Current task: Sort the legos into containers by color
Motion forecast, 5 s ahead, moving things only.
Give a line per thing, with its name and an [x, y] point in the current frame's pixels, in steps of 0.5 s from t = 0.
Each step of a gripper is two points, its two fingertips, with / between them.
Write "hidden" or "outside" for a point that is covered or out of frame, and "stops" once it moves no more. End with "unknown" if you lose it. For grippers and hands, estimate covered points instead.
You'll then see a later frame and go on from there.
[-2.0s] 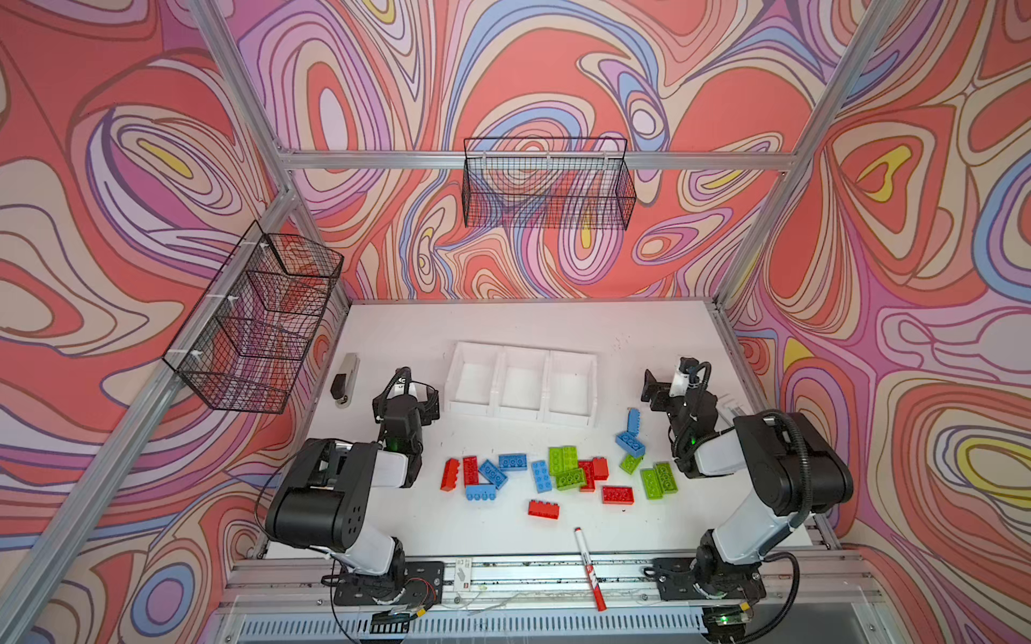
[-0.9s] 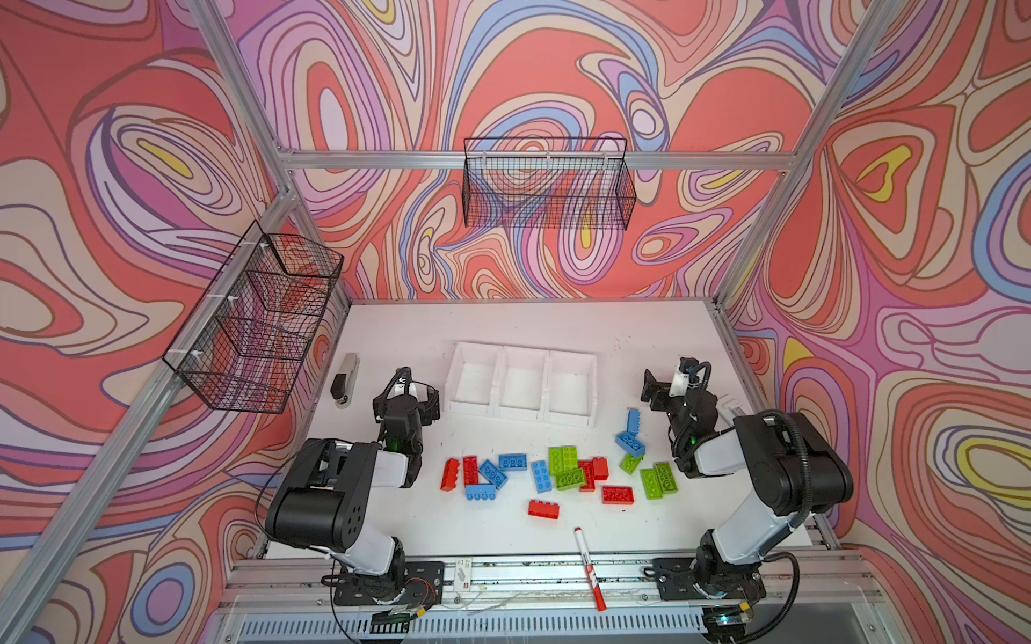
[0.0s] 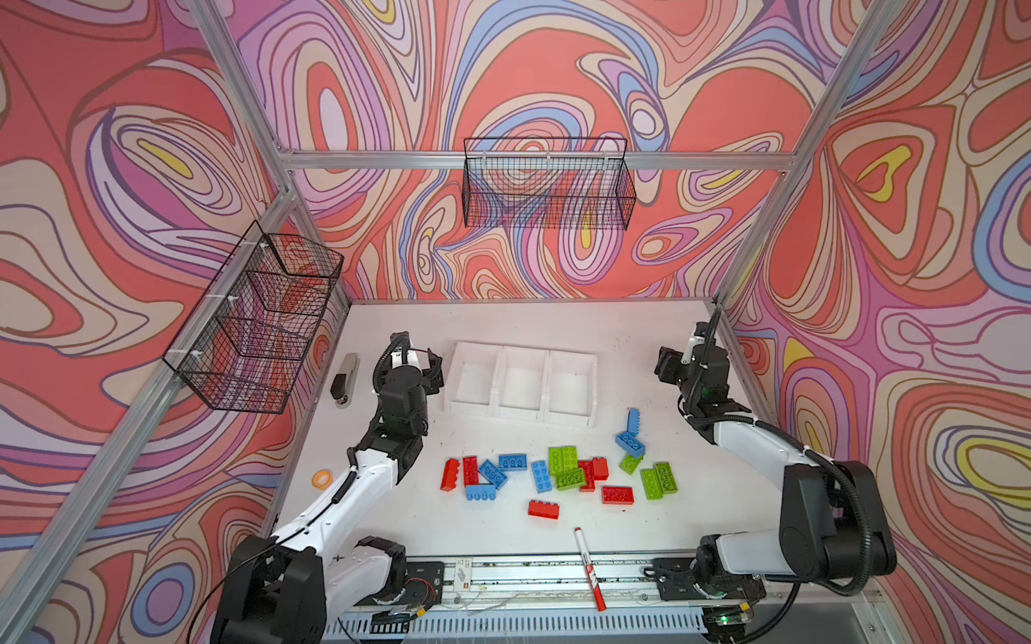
blue lego brick: [633, 420] [633, 420] [633, 420] [630, 414] [603, 359] [566, 368] [561, 377] stops
red lego brick: [449, 473] [449, 473] [449, 473] [449, 473] [449, 473] [449, 473] [449, 473] [447, 478] [448, 464] [456, 417] [466, 383]
robot's left gripper: [394, 356]/[429, 351] [406, 394]/[439, 387] [409, 404]/[441, 396] [411, 426]/[442, 417] [414, 452]/[444, 441] [421, 460]/[450, 450] [427, 467]/[456, 458] [434, 474]/[452, 468] [438, 465]/[449, 461] [450, 392]/[461, 391] [465, 350]/[475, 351]
robot's right gripper: [662, 349]/[687, 356] [629, 394]/[651, 400] [625, 413]/[642, 418] [631, 414]/[637, 416] [593, 347]/[598, 347] [564, 365]/[570, 366] [559, 359]/[574, 361] [577, 345]/[591, 347] [585, 353]/[600, 355] [590, 373]/[605, 373] [595, 395]/[612, 395]

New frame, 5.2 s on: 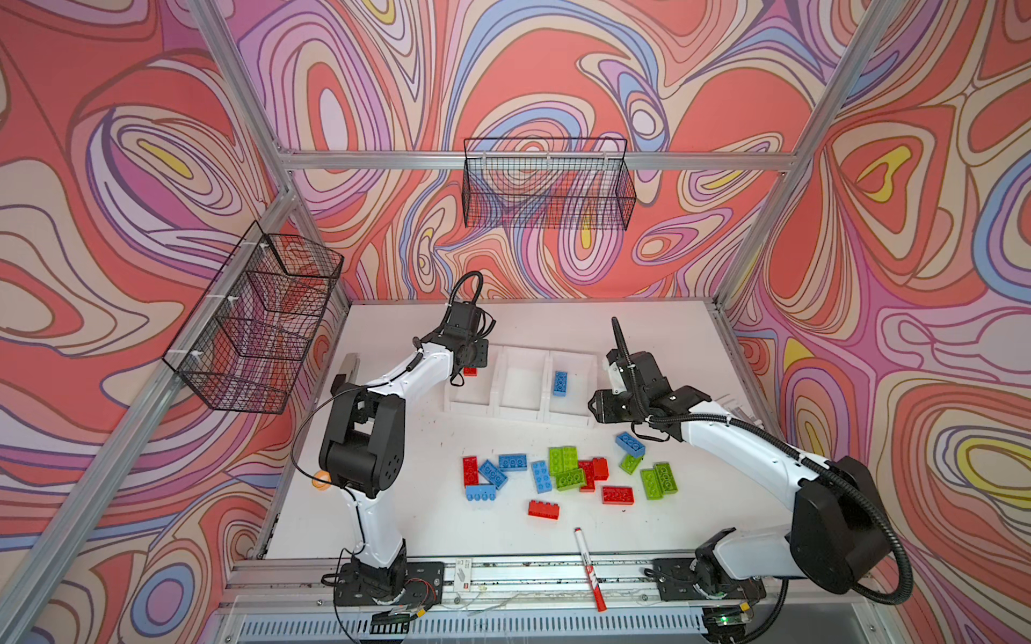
green lego brick: [569, 459] [569, 459] [569, 459] [573, 454] [576, 450] [576, 447] [577, 444] hidden hidden hidden [518, 377]
robot's left gripper: [466, 351]/[480, 351] [453, 343]/[478, 344] [436, 368]/[461, 367] [436, 372]/[460, 371] [435, 371]/[459, 369] [435, 371]/[459, 369] [437, 377]/[460, 375] [433, 397]/[458, 395] [429, 412]/[455, 415] [446, 417]/[470, 428] [468, 443]/[485, 464]
robot's right gripper: [589, 406]/[605, 405] [564, 434]/[580, 429] [563, 455]/[577, 451] [566, 453]/[576, 451] [572, 435]/[586, 434] [569, 438]/[588, 436] [574, 443]/[584, 442] [569, 397]/[579, 395] [567, 383]/[576, 382] [526, 356]/[535, 355] [510, 368]/[528, 366]

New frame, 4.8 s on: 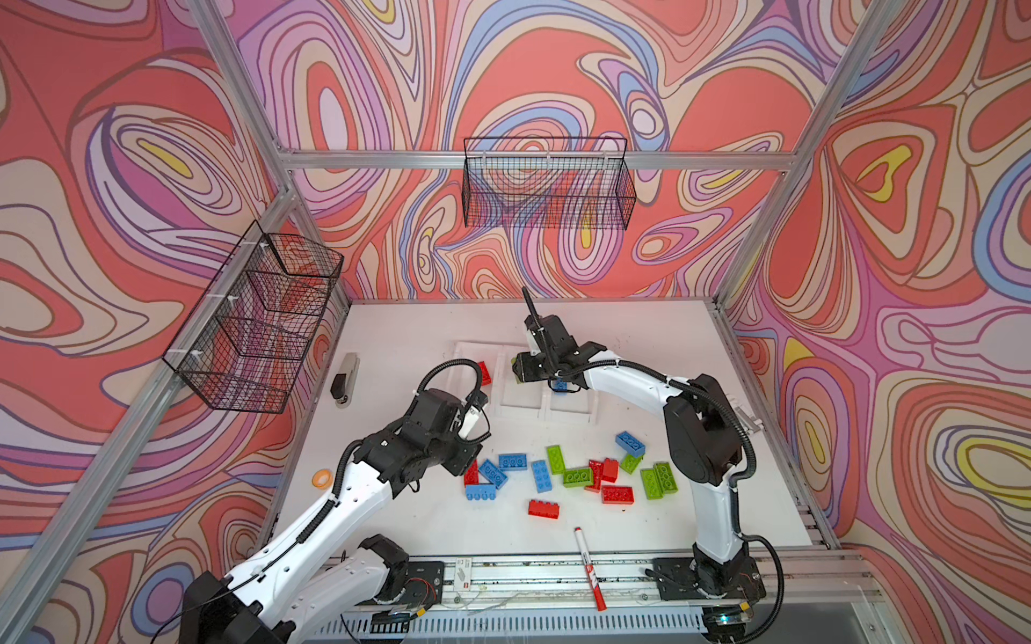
blue lego brick: [480, 491] [480, 491] hidden hidden hidden hidden hidden [574, 390] stops
robot's left gripper: [460, 432]/[480, 449] [478, 464]/[488, 489] [481, 481]/[483, 500] [482, 486]/[483, 497] [506, 444]/[508, 453] [561, 365]/[566, 372] [570, 369]/[581, 380] [543, 333]/[567, 349] [497, 345]/[523, 356] [482, 344]/[510, 353] [478, 357]/[505, 365]
robot's right gripper: [514, 368]/[526, 367] [521, 359]/[540, 358] [566, 348]/[583, 349] [576, 353]/[592, 354] [597, 358]/[613, 360] [611, 390]/[630, 392] [622, 404]/[645, 407] [620, 428]/[644, 431] [619, 443]/[641, 445] [623, 441]/[641, 443] [630, 431]/[637, 432]

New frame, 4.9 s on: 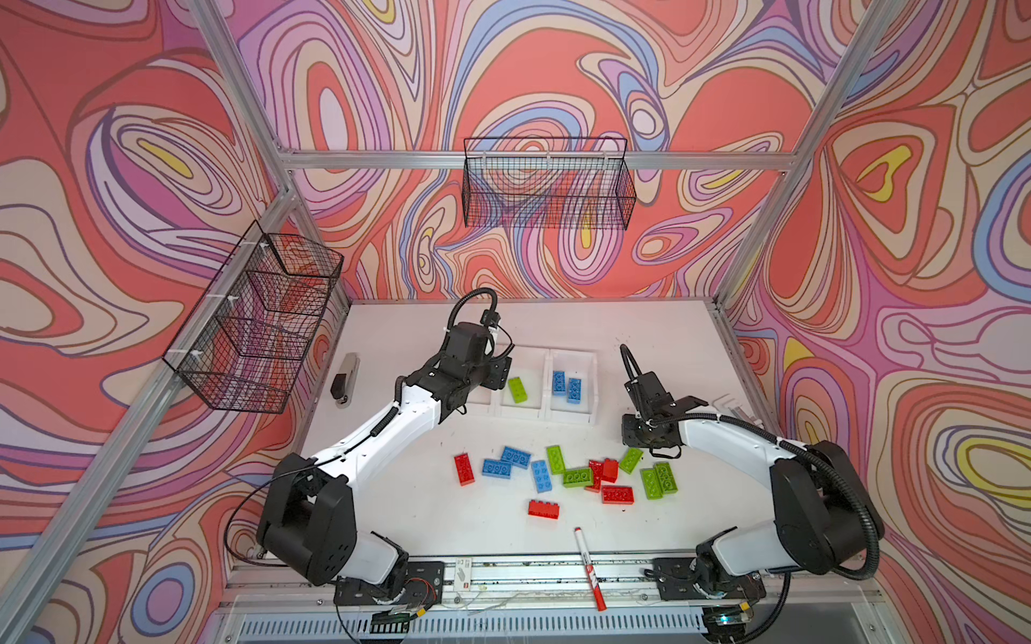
blue lego brick: hidden [591, 359] [578, 378] [565, 399] stops
red lego brick: [464, 470] [464, 470] [464, 470] [464, 470] [464, 470] [464, 470] [462, 467] hidden hidden [472, 380] [471, 381]
robot's left gripper: [480, 353]/[507, 361] [467, 375]/[495, 381] [439, 416]/[469, 417] [432, 435]/[463, 429] [437, 458]/[466, 450] [450, 466]/[474, 459] [457, 465]/[467, 462] [457, 397]/[468, 395] [472, 364]/[482, 364] [465, 364]/[486, 363] [444, 344]/[469, 342]
robot's right gripper: [631, 436]/[638, 436] [606, 388]/[613, 387] [567, 382]/[573, 381] [560, 372]/[576, 371] [578, 360]/[594, 360] [583, 362]/[599, 361] [587, 373]/[602, 372] [586, 398]/[604, 395] [558, 436]/[577, 431] [549, 450]/[568, 444] [545, 462]/[563, 455]

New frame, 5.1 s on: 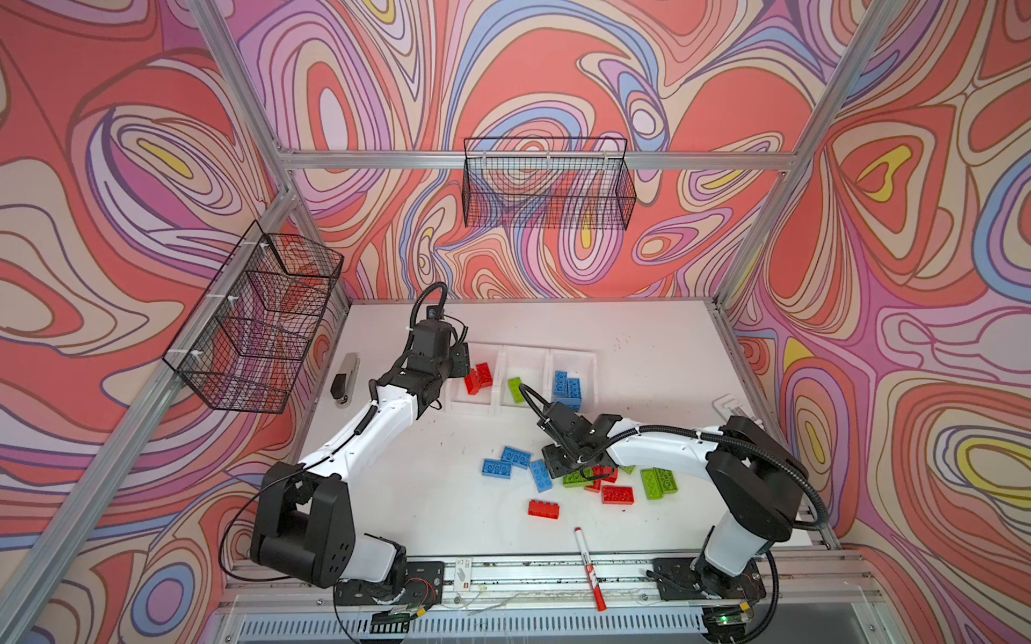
green lego brick: [577, 477] [577, 477] [577, 477] [577, 477] [577, 477] [577, 477] [577, 477] [577, 476] [578, 471] [574, 451] hidden
robot's left gripper: [439, 353]/[464, 351] [435, 374]/[461, 373] [449, 394]/[475, 405] [467, 421]/[487, 441] [482, 435]/[497, 460] [528, 432]/[538, 460] [583, 453]/[587, 483] [586, 462]/[588, 490] [582, 470]/[583, 482] [563, 403]/[569, 413] [515, 349]/[524, 352]
robot's right gripper: [547, 465]/[565, 459] [548, 459]/[557, 456] [542, 376]/[551, 374] [521, 368]/[529, 365] [526, 363]/[544, 360] [607, 363]/[626, 366] [641, 368]/[659, 374] [641, 374]/[659, 380] [644, 378]/[660, 383] [643, 396]/[661, 400] [613, 421]/[631, 424]

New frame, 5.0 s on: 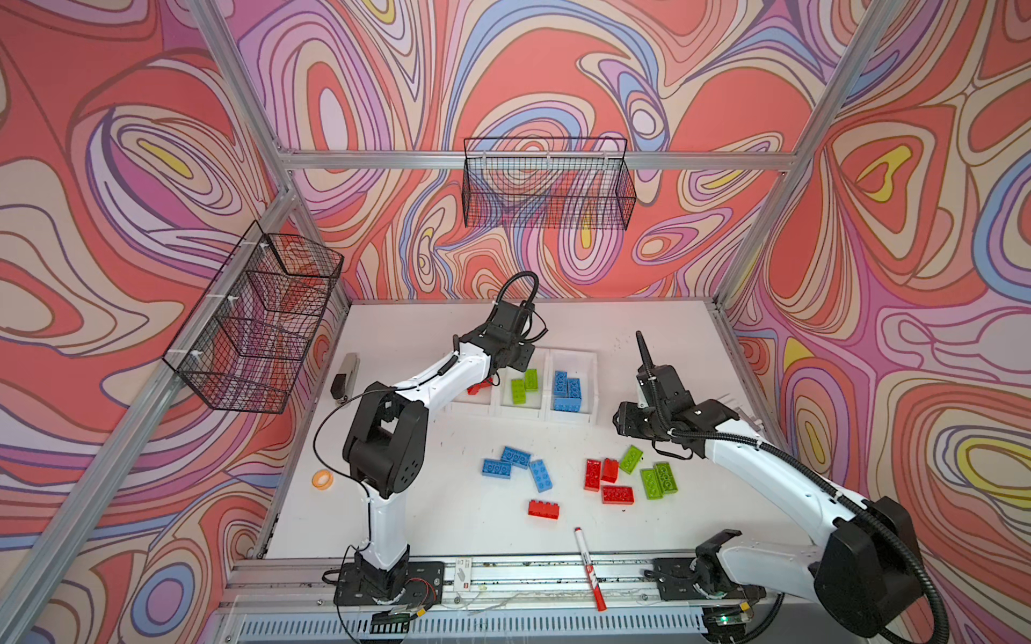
red lego brick: [609, 470] [609, 470] [609, 470] [609, 470] hidden hidden [503, 351] [476, 364] [472, 377] stops
robot's left gripper: [516, 348]/[525, 352] [507, 354]/[528, 361] [491, 338]/[515, 344] [483, 348]/[507, 353] [480, 354]/[504, 360] [466, 367]/[491, 372] [454, 406]/[478, 419] [462, 433]/[482, 454] [488, 448]/[498, 476] [493, 457]/[498, 484] [496, 467]/[498, 478]
robot's right gripper: [614, 420]/[632, 423] [601, 440]/[621, 442] [601, 462]/[620, 464] [603, 469]/[619, 471] [602, 458]/[613, 459] [567, 384]/[577, 384] [489, 351]/[497, 350] [469, 356]/[485, 353] [521, 338]/[537, 338] [560, 339]/[576, 341] [574, 347]/[589, 349]

